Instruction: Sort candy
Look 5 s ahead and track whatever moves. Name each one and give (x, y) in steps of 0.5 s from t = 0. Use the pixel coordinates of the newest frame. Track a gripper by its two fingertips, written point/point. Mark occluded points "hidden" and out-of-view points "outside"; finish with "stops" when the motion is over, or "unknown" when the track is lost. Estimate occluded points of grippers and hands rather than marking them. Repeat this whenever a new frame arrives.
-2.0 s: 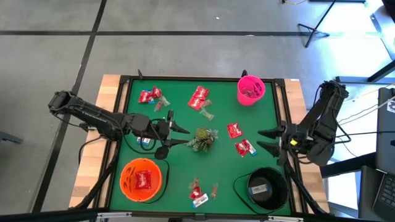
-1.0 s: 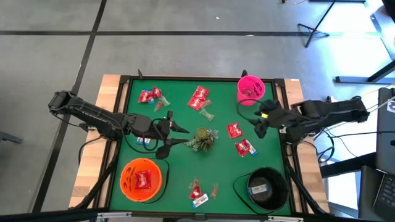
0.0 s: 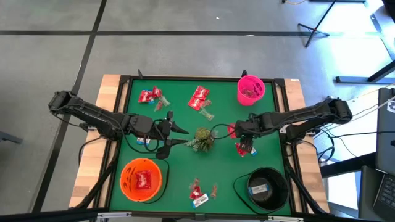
red candy packet: (243, 148) (241, 149) (240, 149) (239, 149) (239, 148) (238, 145) (238, 145) (238, 145) (238, 145) (238, 143) (237, 142)
robot's left gripper: (189, 134)/(188, 141) (189, 132)/(188, 140) (189, 132)/(188, 139) (189, 132)/(188, 139) (188, 132)/(188, 139) (188, 132)/(188, 139) (189, 129)/(189, 135) (190, 126)/(190, 132) (189, 128)/(189, 135) (186, 124)/(186, 136) (187, 121)/(188, 132)
robot's right gripper: (242, 139)/(245, 131) (244, 144)/(247, 136) (242, 143)/(244, 137) (242, 149)/(244, 140) (243, 145)/(243, 143) (241, 140)/(242, 139) (233, 127)/(233, 127) (236, 135)/(237, 133) (241, 144)/(243, 136) (241, 148)/(243, 141) (241, 144)/(242, 140)

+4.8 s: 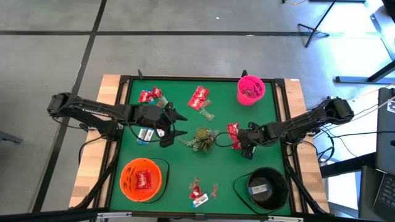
red candy packet: (238, 142) (236, 140) (227, 131) (215, 116) (210, 108) (207, 107) (203, 108) (200, 108) (195, 112) (171, 129) (156, 146)
robot's left gripper: (187, 121)/(188, 133) (187, 121)/(188, 133) (190, 123)/(189, 135) (193, 116)/(194, 128) (197, 106)/(201, 117) (200, 105)/(203, 115) (200, 106)/(203, 116) (200, 113)/(201, 115) (193, 113)/(193, 113) (162, 138)/(162, 138) (146, 157)/(146, 157)
robot's right gripper: (240, 145)/(242, 139) (241, 142)/(241, 141) (230, 133)/(230, 132) (216, 115)/(217, 113) (213, 109)/(214, 108) (210, 110)/(211, 109) (203, 113)/(204, 112) (204, 113)/(205, 112) (207, 114)/(213, 106) (219, 111)/(227, 101) (219, 111)/(228, 102)

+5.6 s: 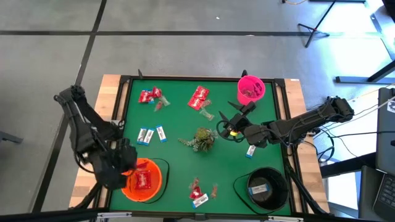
red candy packet: (139, 166) (143, 172) (147, 177) stops
robot's left gripper: (134, 168)/(134, 168) (133, 171)/(133, 171) (135, 166)/(135, 171) (147, 133)/(149, 137) (151, 134)/(154, 138) (146, 131)/(152, 137) (145, 133)/(151, 139) (150, 132)/(156, 137) (145, 129)/(151, 134) (138, 132)/(145, 137) (144, 133)/(151, 137)
robot's right gripper: (219, 111)/(228, 102) (220, 112)/(228, 103) (220, 112)/(229, 103) (221, 119)/(227, 108) (237, 116)/(243, 107) stops

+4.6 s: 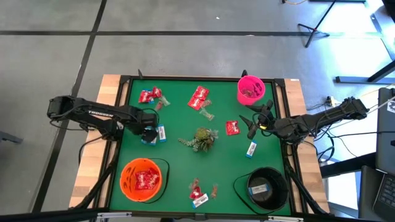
blue and white candy bar: (146, 135) (150, 135) (150, 135) (148, 134) (147, 136) (147, 136) (146, 136) (146, 133) (149, 128) (176, 119) (188, 112)
robot's left gripper: (140, 133)/(147, 138) (145, 133)/(151, 137) (144, 130)/(151, 134) (138, 129)/(145, 134) (142, 132)/(150, 136) (142, 134)/(151, 137) (141, 135)/(149, 139) (144, 133)/(149, 137) (149, 126)/(152, 128) (178, 117)/(180, 121) (188, 110)/(190, 114)
robot's right gripper: (239, 116)/(245, 106) (239, 116)/(245, 106) (239, 116)/(245, 106) (239, 115)/(245, 106) (239, 115)/(245, 106) (239, 116)/(245, 106) (239, 116)/(245, 106) (239, 116)/(245, 106) (239, 115)/(245, 106) (233, 120)/(237, 110) (215, 121)/(219, 110)

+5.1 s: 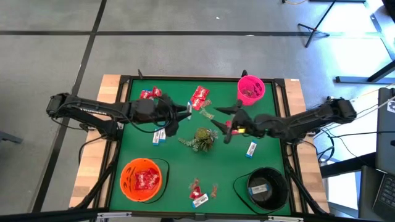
blue and white candy bar: (189, 110) (187, 99) (189, 95) (191, 96) (191, 95) (192, 97) (195, 102) (189, 127) (188, 133) hidden hidden
robot's left gripper: (189, 109)/(191, 113) (186, 94)/(188, 98) (189, 94)/(192, 98) (190, 95)/(193, 98) (191, 95)/(193, 99) (191, 97)/(194, 101) (190, 95)/(195, 102) (188, 97)/(193, 105) (187, 117)/(192, 123) (186, 124)/(191, 129) (185, 127)/(190, 132)
robot's right gripper: (210, 119)/(214, 108) (193, 114)/(199, 104) (188, 111)/(195, 101) (192, 106)/(194, 104) (191, 106)/(192, 106) (193, 107)/(193, 107) (202, 110)/(202, 110) (213, 109)/(213, 109) (220, 107)/(221, 105) (222, 111)/(229, 103) (222, 110)/(230, 102)

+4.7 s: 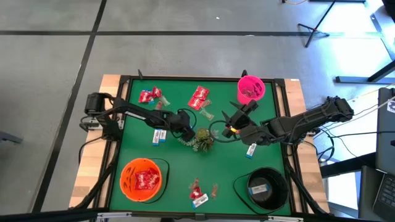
blue and white candy bar: hidden hidden hidden hidden hidden (199, 110) (209, 109) (211, 113) (211, 114) (211, 119) (226, 133)
robot's left gripper: (186, 126)/(191, 131) (183, 126)/(188, 132) (181, 126)/(185, 130) (190, 124)/(192, 126) (195, 115)/(196, 117) (199, 107)/(200, 110) (209, 106)/(210, 108) (212, 110)/(213, 112) (211, 111)/(212, 114) (201, 103)/(204, 111) (187, 101)/(190, 109)
robot's right gripper: (222, 111)/(230, 102) (222, 110)/(230, 102) (222, 110)/(230, 102) (223, 111)/(230, 102) (220, 116)/(227, 107) (209, 120)/(213, 111) (206, 121)/(208, 112) (204, 118)/(206, 110) (205, 114)/(205, 114) (205, 118)/(206, 115) (219, 124)/(219, 122)

